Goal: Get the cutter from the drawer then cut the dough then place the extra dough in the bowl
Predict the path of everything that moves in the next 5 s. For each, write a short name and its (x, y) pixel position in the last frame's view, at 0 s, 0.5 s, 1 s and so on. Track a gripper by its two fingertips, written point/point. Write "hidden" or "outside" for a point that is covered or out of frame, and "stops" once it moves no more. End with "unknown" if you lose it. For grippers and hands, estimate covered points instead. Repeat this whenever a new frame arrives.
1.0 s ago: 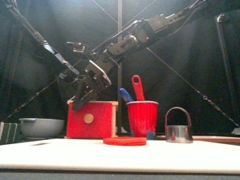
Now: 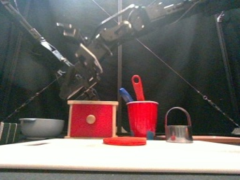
round metal cutter with handle: (179, 129) (179, 129) (179, 129) (179, 129) (177, 126) (144, 101) (126, 116) (127, 121) stops
left gripper: (96, 102)/(93, 104) (97, 91)/(95, 93) (98, 80)/(96, 82) (112, 86)/(110, 91) (114, 90)/(112, 96) (106, 98)/(104, 101) (100, 98)/(98, 102) (100, 98)/(98, 102) (100, 96)/(99, 101) (101, 90)/(101, 99) (111, 94)/(111, 105)
right gripper: (62, 97)/(66, 99) (125, 95)/(125, 95) (188, 94)/(185, 91) (188, 111)/(184, 109) (178, 115)/(175, 112) (145, 89)/(143, 88) (126, 101)/(124, 98) (127, 107)/(126, 105) (131, 95)/(130, 97) (146, 87)/(143, 95) (144, 95)/(142, 104)

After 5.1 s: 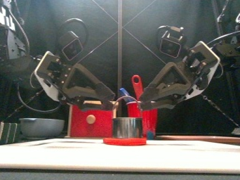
round metal cutter with handle: (127, 122) (127, 122) (127, 122) (127, 122) (127, 123) (127, 124) (127, 126) stops
left gripper: (114, 97)/(114, 108) (120, 103)/(119, 112) (121, 108)/(119, 115) (120, 113)/(119, 116) (120, 113)/(119, 117) (121, 115)/(120, 119) (122, 118)/(120, 121) (122, 120)/(120, 122) (119, 118)/(118, 121) (116, 116)/(114, 118) (112, 114)/(111, 116)
right gripper: (140, 98)/(139, 107) (136, 105)/(136, 112) (135, 108)/(135, 113) (134, 112)/(135, 115) (134, 113)/(135, 116) (134, 116)/(135, 118) (135, 119)/(136, 121) (134, 120)/(135, 123) (133, 118)/(133, 121) (131, 115)/(131, 118) (129, 113)/(129, 116)

